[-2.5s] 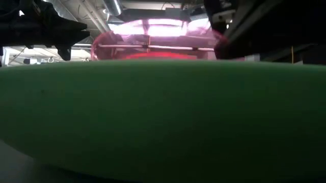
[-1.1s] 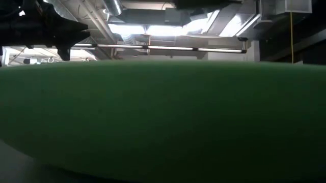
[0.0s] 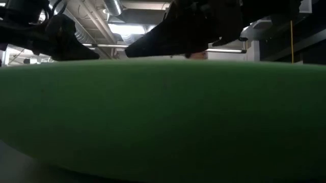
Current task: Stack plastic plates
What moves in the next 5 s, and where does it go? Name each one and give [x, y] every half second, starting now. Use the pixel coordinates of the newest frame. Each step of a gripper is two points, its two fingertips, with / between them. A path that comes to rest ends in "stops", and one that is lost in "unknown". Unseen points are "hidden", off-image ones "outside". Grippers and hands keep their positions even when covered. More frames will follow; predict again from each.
blue translucent plate: hidden hidden hidden hidden hidden hidden hidden hidden [142, 70] [149, 28] [147, 29]
robot's left gripper: [100, 60]/[100, 57] [110, 62]/[111, 60] [111, 73]/[114, 72] [101, 95]/[105, 97] [95, 109]/[99, 112] [95, 114]/[98, 116] [99, 114]/[99, 114] [113, 103]/[113, 103] [133, 66]/[133, 66] outside outside
robot's right gripper: [126, 55]/[128, 55] outside outside outside outside outside outside outside outside outside outside

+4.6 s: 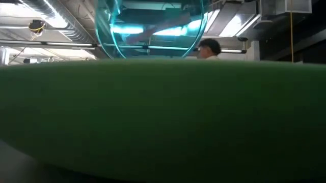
blue translucent plate: [151, 18] [146, 32] [146, 39] [150, 42] [153, 45] [163, 51] hidden hidden hidden hidden hidden
robot's left gripper: outside outside [113, 18]/[112, 18] [115, 25]/[114, 24] [116, 16]/[116, 15] [117, 26]/[104, 15] outside outside outside outside outside

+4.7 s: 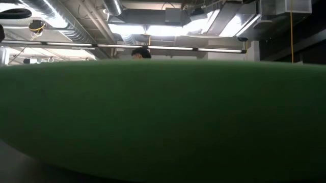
yellow translucent plate: hidden hidden hidden hidden [59, 30] [118, 13] [140, 31] [151, 49] hidden hidden hidden
robot's left gripper: outside outside outside outside outside outside outside [102, 35]/[99, 34] [75, 6]/outside outside [48, 42]/[46, 40]

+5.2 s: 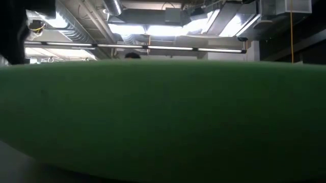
orange translucent plate: hidden hidden hidden hidden hidden hidden hidden [125, 26] [133, 31] [147, 39] hidden
robot's left gripper: [28, 71]/[25, 72] [24, 101]/[22, 105] [32, 112]/[33, 118] [32, 117]/[33, 120] [37, 120]/[37, 120] [50, 102]/[50, 102] [73, 57]/[73, 57] outside outside [117, 1]/outside [130, 21]/[125, 13]

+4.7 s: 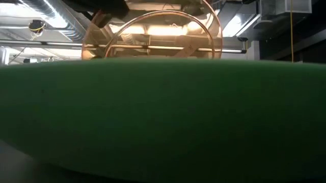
robot's left gripper: [122, 11]/[122, 10] [125, 20]/[112, 2] outside [125, 23]/[122, 18] [110, 51]/[108, 47] [93, 59]/[92, 58] [90, 58]/[90, 57] [84, 55]/[84, 55] [84, 41]/[83, 41] stops
robot's right gripper: outside outside outside outside [210, 10]/[205, 18] [233, 40]/[231, 42] [257, 52]/[256, 52] [259, 50]/[258, 50] [258, 53]/[258, 53] stops

